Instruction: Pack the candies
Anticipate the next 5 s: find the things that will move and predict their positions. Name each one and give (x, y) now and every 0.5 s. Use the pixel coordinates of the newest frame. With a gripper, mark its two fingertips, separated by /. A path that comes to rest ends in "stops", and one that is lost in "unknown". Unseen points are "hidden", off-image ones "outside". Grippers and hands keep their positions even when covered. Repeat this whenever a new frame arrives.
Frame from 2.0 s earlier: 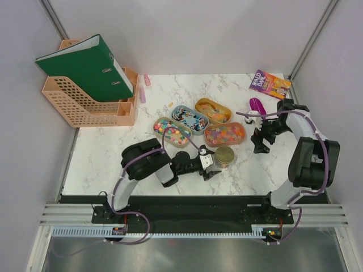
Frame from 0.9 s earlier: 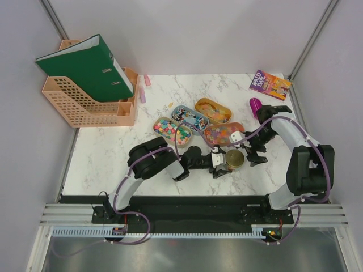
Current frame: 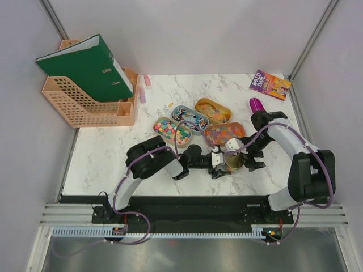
glass jar with gold lid: (234, 162) (234, 162) (234, 162) (234, 162) (235, 163) (238, 166) stops
robot's left gripper: (229, 157)/(230, 173) (228, 158)/(230, 173) (229, 158)/(230, 173) (228, 159)/(229, 173) (229, 159)/(229, 173) (229, 159)/(229, 176) (234, 161)/(233, 179) (236, 165)/(236, 177) (236, 164)/(237, 178) (236, 164)/(237, 178) (237, 161)/(237, 175)
robot's right gripper: (249, 171)/(241, 154) (257, 176)/(251, 158) (246, 163)/(239, 147) (243, 166)/(236, 150) (245, 170)/(237, 153) (250, 175)/(244, 158) (249, 173)/(246, 156) (249, 170)/(249, 152) (250, 167)/(247, 149) (246, 171)/(241, 155) (248, 173)/(243, 155)

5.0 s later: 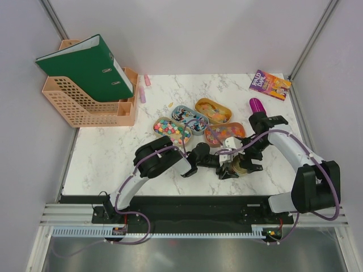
glass jar with gold lid: (240, 166) (240, 166) (239, 158) stops
robot's left gripper: (237, 161)/(237, 175) (237, 161)/(237, 175) (234, 155)/(236, 168) stops
robot's right gripper: (248, 173)/(243, 155) (252, 177)/(248, 159) (260, 172)/(258, 153) (246, 159)/(242, 143) (245, 164)/(241, 149) (251, 171)/(248, 153) (254, 175)/(252, 157) (245, 158)/(242, 142) (243, 163)/(240, 146) (251, 177)/(248, 160) (252, 165)/(251, 146)

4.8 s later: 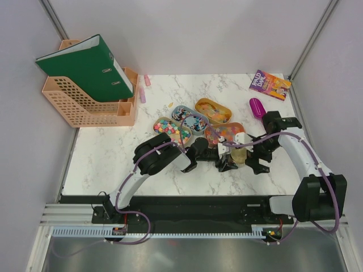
robot's right gripper: (254, 173)/(254, 155) (249, 161)/(242, 143) (245, 162)/(235, 146) (244, 163)/(234, 147) (243, 163)/(234, 147) (240, 163)/(236, 147) (237, 163)/(239, 148) (238, 164)/(242, 148) (260, 180)/(262, 163) (253, 165)/(246, 146) (244, 160)/(234, 143)

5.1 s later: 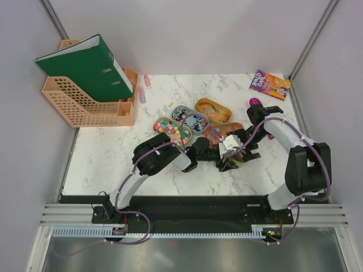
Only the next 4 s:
robot's left gripper: (234, 153)/(236, 167) (234, 153)/(236, 167) (234, 153)/(236, 167) (234, 153)/(236, 167) (234, 153)/(236, 167) (234, 154)/(236, 167) (234, 154)/(236, 167) (234, 153)/(237, 168) (227, 155)/(231, 172)
robot's right gripper: (244, 161)/(234, 145) (245, 162)/(235, 147) (243, 162)/(236, 147) (240, 164)/(239, 148) (238, 164)/(240, 149) (236, 163)/(241, 149) (239, 168)/(244, 153) (256, 174)/(261, 159) (260, 164)/(265, 150)

